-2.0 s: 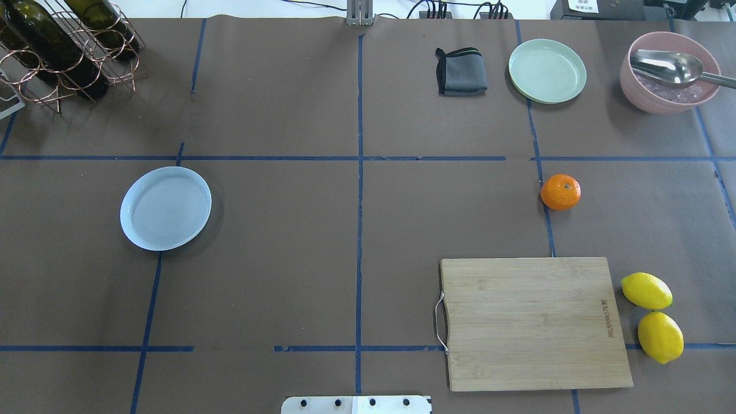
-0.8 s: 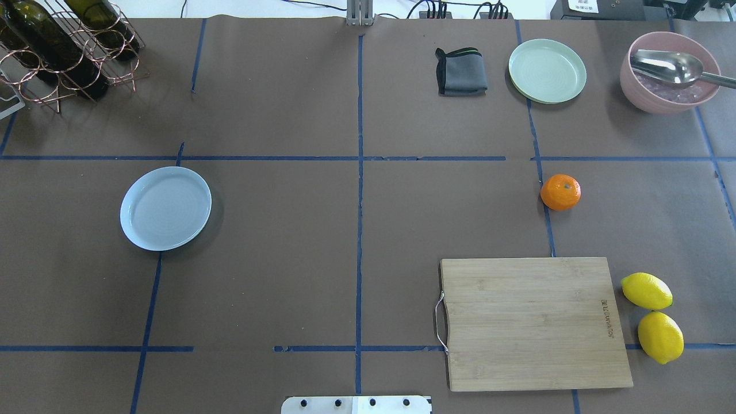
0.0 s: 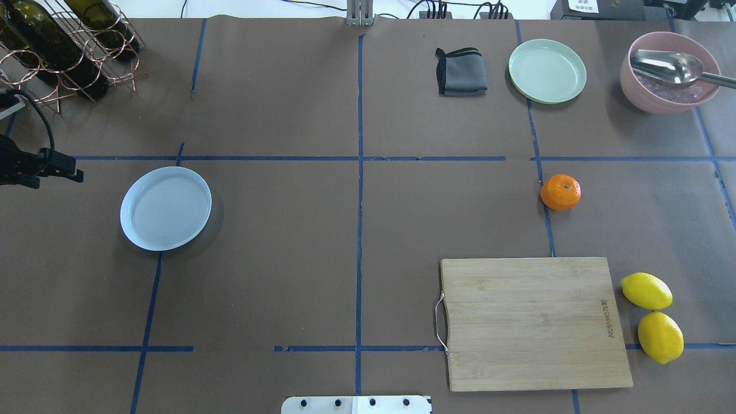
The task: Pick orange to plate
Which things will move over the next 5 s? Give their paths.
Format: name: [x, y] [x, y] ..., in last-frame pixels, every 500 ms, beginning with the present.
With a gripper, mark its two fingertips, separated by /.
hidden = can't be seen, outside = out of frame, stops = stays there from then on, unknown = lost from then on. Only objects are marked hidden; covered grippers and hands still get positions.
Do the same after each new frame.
light blue plate: [166, 208] [166, 208] [166, 208] [166, 208] [166, 208] [166, 208] [161, 200] [154, 187] [170, 146] [241, 122] [281, 151]
robot's left gripper: [36, 181]/[77, 176] [78, 199]/[118, 193] [95, 205]/[130, 201] [110, 211]/[142, 208] [114, 213]/[141, 210] [117, 214]/[137, 212] [129, 212]/[131, 211] [110, 191]/[111, 191] [117, 152]/[119, 151] [206, 140]/[207, 139] [300, 185]/[301, 184]

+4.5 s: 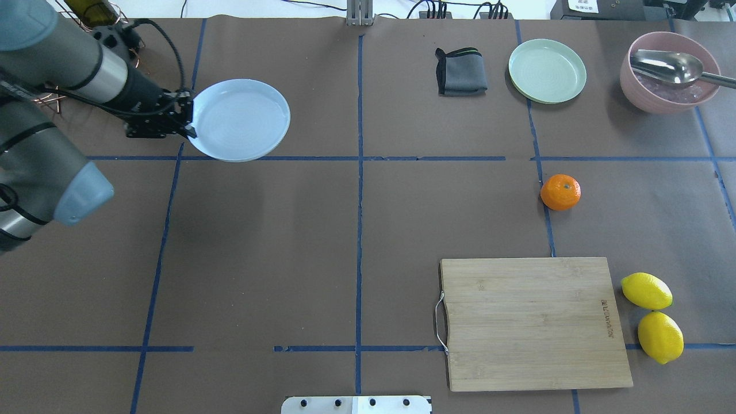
light blue plate: [238, 120] [279, 149] [319, 178] [360, 207] stops
robot's left gripper: [196, 137]/[197, 137] [297, 182]/[298, 182] [317, 213]/[318, 212] [317, 220]/[320, 218] [272, 194]/[306, 178] [209, 163]/[253, 152] [140, 129]/[191, 124] [82, 102]/[137, 102] stops
robot's right gripper: outside outside outside outside outside [702, 140]/outside [610, 154]/[653, 153] [564, 169]/[607, 165] [544, 184]/[585, 178] [541, 191]/[581, 184] [540, 198]/[580, 190]

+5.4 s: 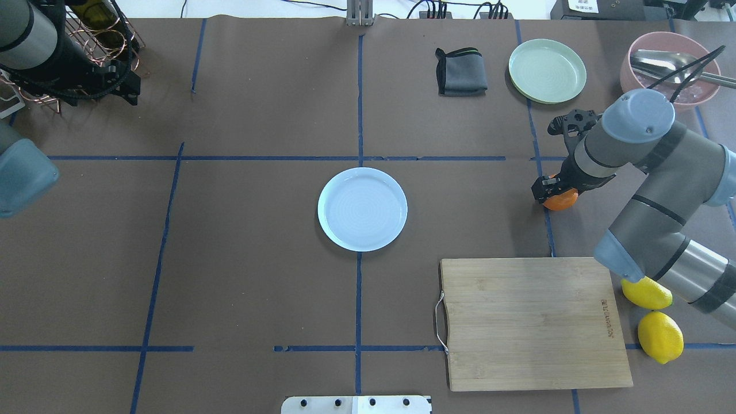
orange: [560, 192] [525, 170] [465, 159] [401, 172] [367, 195] [363, 202] stops
robot's left gripper: [78, 101]/[133, 101] [72, 98]/[128, 100] [9, 92]/[68, 99] outside outside outside outside outside outside stops
robot's right gripper: [539, 199]/[575, 192] [514, 180]/[546, 173] [450, 161]/[483, 157] [375, 174]/[408, 171] [349, 204]/[381, 198] [342, 204]/[382, 197] [361, 155]/[406, 152] [478, 109]/[524, 104] [602, 106]/[646, 99] outside outside

